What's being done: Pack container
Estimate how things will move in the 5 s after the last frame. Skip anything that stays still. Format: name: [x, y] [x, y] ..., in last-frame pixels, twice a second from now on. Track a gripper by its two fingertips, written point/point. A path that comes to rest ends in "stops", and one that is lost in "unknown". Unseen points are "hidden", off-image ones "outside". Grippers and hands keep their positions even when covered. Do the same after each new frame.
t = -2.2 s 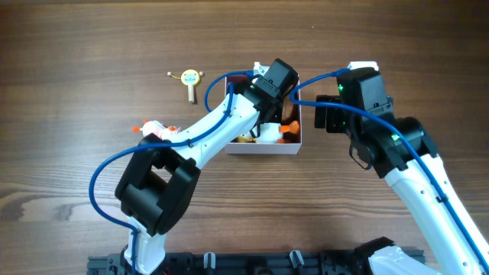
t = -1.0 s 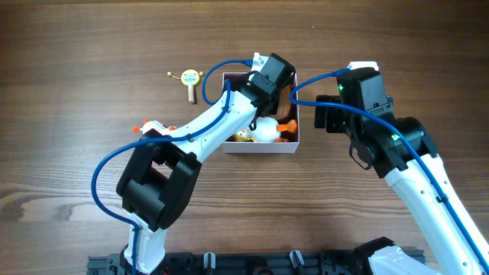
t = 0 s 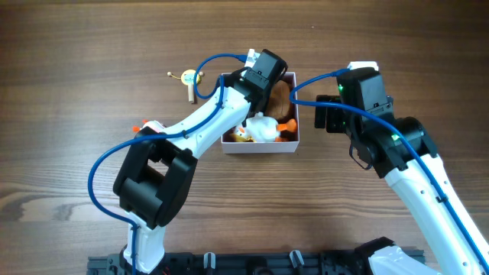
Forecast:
small duck toy with pink hat: [159, 132] [159, 132] [159, 132] [159, 132] [159, 132] [160, 132] [163, 131] [217, 76] [254, 86] hidden hidden
robot's left gripper: [246, 91]/[246, 91] [245, 92]/[248, 92] [234, 78]/[237, 78] [149, 121]/[164, 114] [154, 143]/[178, 117] [159, 146]/[176, 121] [169, 130]/[169, 130] [221, 83]/[221, 83] [258, 94]/[258, 94] [244, 97]/[268, 100] [216, 85]/[235, 85]

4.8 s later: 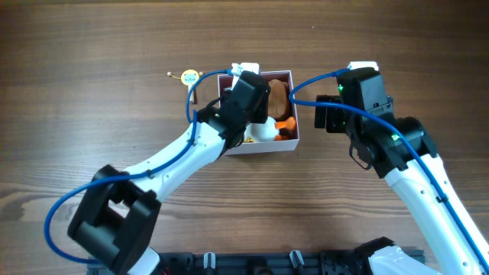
yellow rattle drum: [190, 83] [190, 83] [190, 83] [190, 83] [190, 83] [195, 76] [218, 67] hidden hidden hidden hidden
robot's left gripper: [243, 96]/[263, 97] [170, 75]/[194, 69] [176, 94]/[196, 90] [181, 95]/[198, 94] [182, 92]/[198, 92] [189, 92]/[191, 92] [216, 82]/[219, 82] [245, 135]/[247, 135] [248, 133]/[250, 133] [237, 126]/[240, 126] [235, 132]/[238, 132]

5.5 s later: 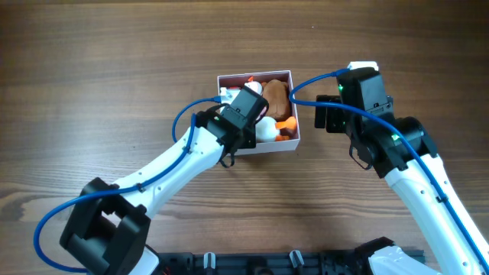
robot's left gripper: [238, 134]/[240, 134] [247, 138]/[251, 139] [247, 131]/[259, 135] [253, 114]/[253, 114] [241, 110]/[242, 110] [243, 112]/[244, 112] [230, 89]/[240, 90] [127, 84]/[161, 64] stops

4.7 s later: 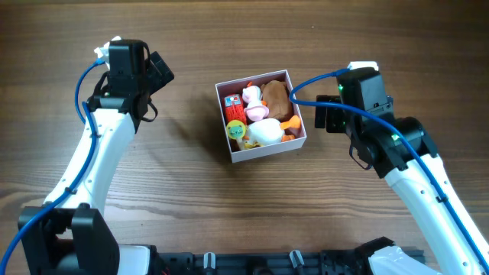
robot's left gripper: [127, 85]/[159, 64] [127, 85]/[159, 64] [127, 85]/[159, 65] [127, 86]/[159, 65] [127, 86]/[159, 65] [127, 86]/[159, 65] [127, 86]/[159, 65] [127, 86]/[159, 65] [127, 86]/[159, 65] [113, 85]/[148, 62] [41, 166]/[81, 150]
robot's right gripper: [324, 103]/[368, 103] [336, 100]/[384, 101] [363, 139]/[408, 139] [359, 133]/[398, 135] [359, 134]/[398, 136] [351, 138]/[388, 140] stops

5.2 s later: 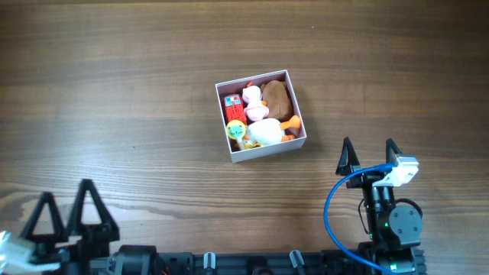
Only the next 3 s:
robot's left gripper: [50, 187]/[88, 174] [89, 178]/[124, 164] [103, 147]/[135, 136] [117, 148]/[148, 138] [123, 148]/[160, 142] stops

